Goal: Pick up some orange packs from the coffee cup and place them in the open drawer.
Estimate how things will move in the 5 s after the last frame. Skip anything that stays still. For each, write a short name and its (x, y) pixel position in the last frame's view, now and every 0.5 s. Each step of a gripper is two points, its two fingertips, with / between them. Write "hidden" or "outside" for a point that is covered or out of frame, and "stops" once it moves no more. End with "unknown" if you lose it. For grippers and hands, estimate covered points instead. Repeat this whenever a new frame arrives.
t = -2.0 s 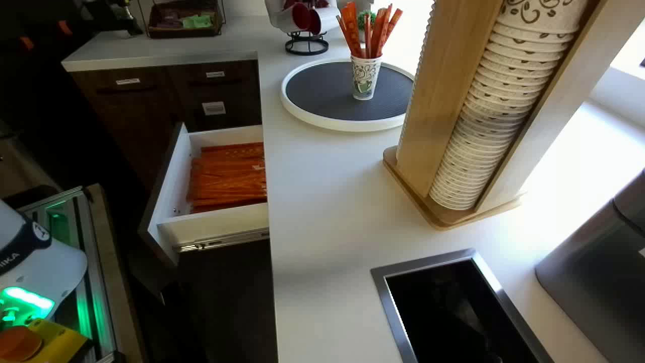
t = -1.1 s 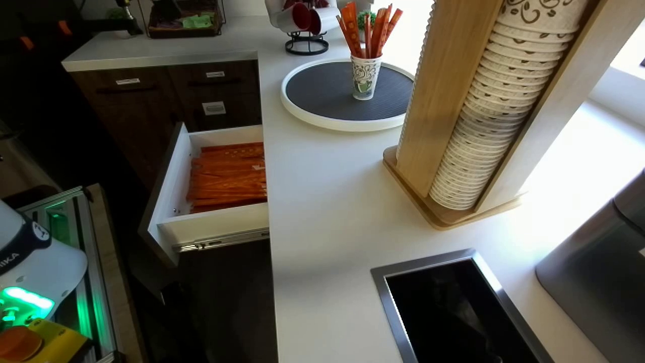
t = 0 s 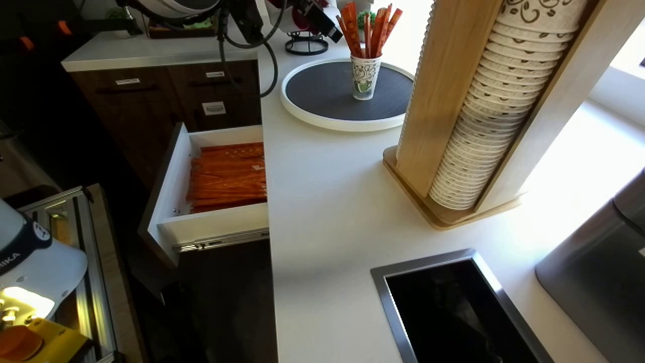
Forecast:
single orange pack: (354, 50) (354, 50) (354, 50) (354, 50) (354, 50) (355, 50) (357, 48) (360, 46) (362, 45) (364, 43) (367, 44)
gripper: (340, 38)/(322, 20) (348, 37)/(330, 19) (369, 42)/(343, 28) (362, 50)/(335, 41) (368, 47)/(340, 39) (380, 42)/(350, 39) (381, 34)/(352, 36) (385, 29)/(362, 33) (379, 30)/(373, 31) (374, 27)/(372, 27) (378, 9)/(376, 10)

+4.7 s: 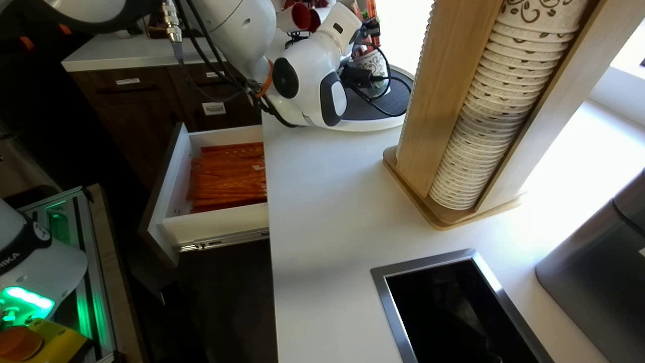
patterned paper coffee cup: (373, 75) (377, 77) (380, 79) stops
bundle of orange packs: (372, 38) (377, 37) (383, 35) (388, 32) (389, 17) (387, 13) (385, 6) hidden hidden hidden (264, 14)
single orange pack: (365, 42) (369, 46) (374, 49) (378, 52) (366, 69) (356, 90) stops
bundle of orange packs: (368, 42) (375, 45) (383, 49) stops
gripper: (374, 21)/(372, 22) outside outside (393, 4)/(391, 4) outside outside outside outside outside outside outside

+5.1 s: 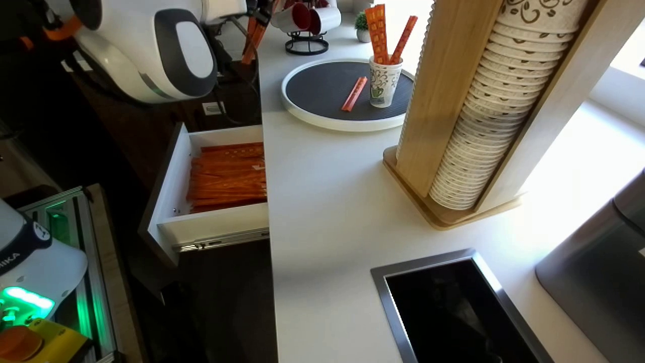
bundle of orange packs: (257, 24) (248, 46) (240, 65) (235, 83) (233, 106) (232, 119) (229, 131) (228, 148) (228, 160) stops
gripper: outside (250, 52)/(249, 50) (251, 53)/(249, 51) (241, 80)/(240, 78) (242, 104)/(240, 102) (241, 118)/(239, 116) (237, 126)/(235, 124) (237, 144)/(227, 131) (232, 163)/(212, 138) (223, 180)/(204, 155) (215, 192)/(197, 167)

